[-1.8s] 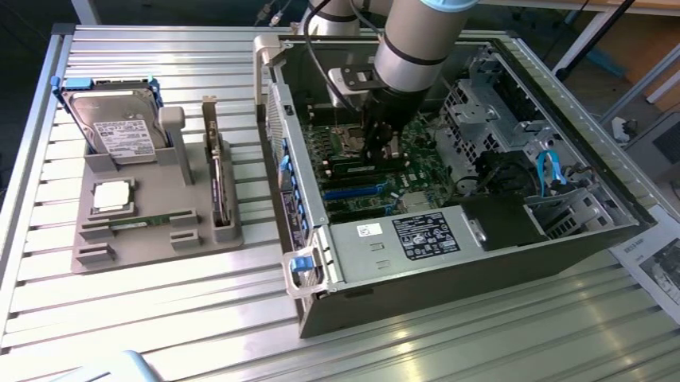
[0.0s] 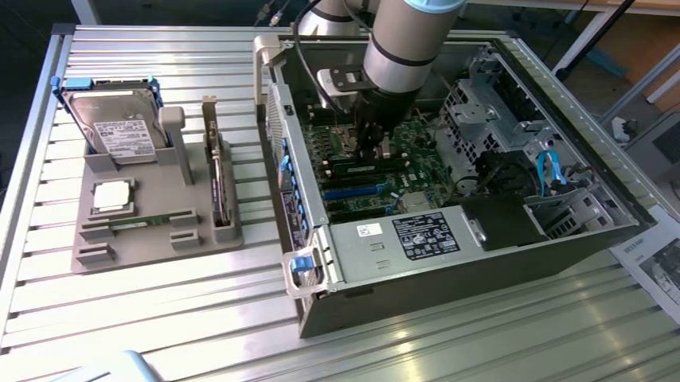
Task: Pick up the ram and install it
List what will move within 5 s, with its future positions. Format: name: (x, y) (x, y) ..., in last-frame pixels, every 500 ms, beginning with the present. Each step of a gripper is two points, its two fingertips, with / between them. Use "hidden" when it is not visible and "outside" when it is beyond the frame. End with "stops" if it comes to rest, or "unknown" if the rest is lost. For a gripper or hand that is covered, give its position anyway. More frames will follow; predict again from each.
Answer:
black robot gripper: (360, 158)/(365, 157) (355, 158)/(360, 157) (347, 158)/(352, 157) (342, 158)/(348, 157) stops

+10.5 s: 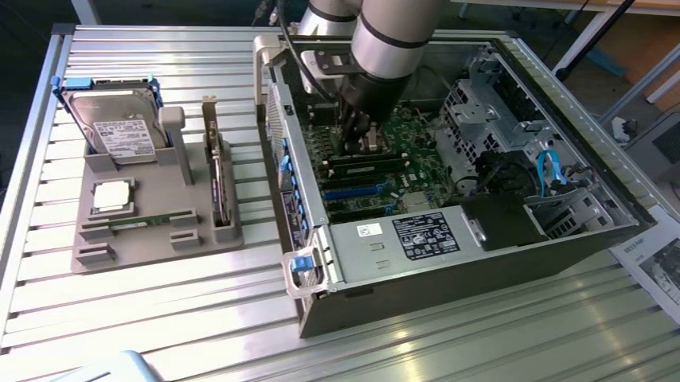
black robot gripper: (346, 152)/(352, 151) (346, 147)/(351, 146) (345, 143)/(351, 142) (347, 143)/(352, 142) (364, 141)/(369, 140) (379, 138)/(385, 137) (391, 136)/(396, 135) (397, 135)/(402, 134) (399, 134)/(405, 133) (399, 134)/(405, 133) (402, 129)/(407, 128)

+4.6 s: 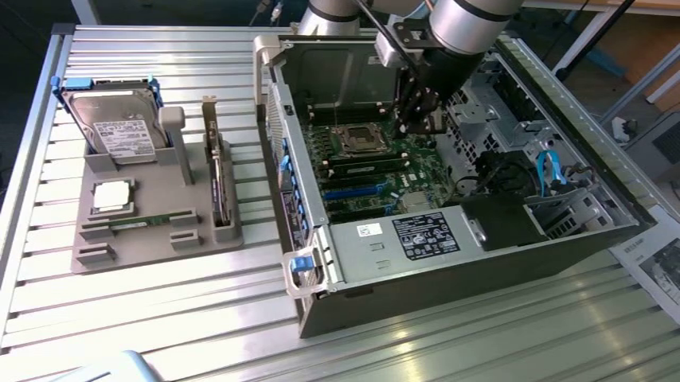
black robot gripper: (401, 133)/(406, 132) (403, 128)/(408, 127) (405, 124)/(410, 122) (406, 120)/(411, 119) (407, 119)/(412, 118) (408, 116)/(414, 114) stops

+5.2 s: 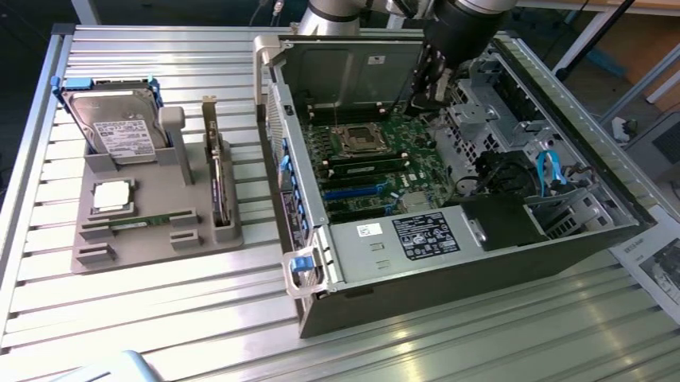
black robot gripper: (411, 114)/(417, 112) (413, 114)/(417, 112) (414, 115)/(418, 112) (414, 115)/(418, 112) (416, 115)/(419, 112) (417, 116)/(420, 112) (420, 116)/(421, 113) (422, 118)/(422, 114) stops

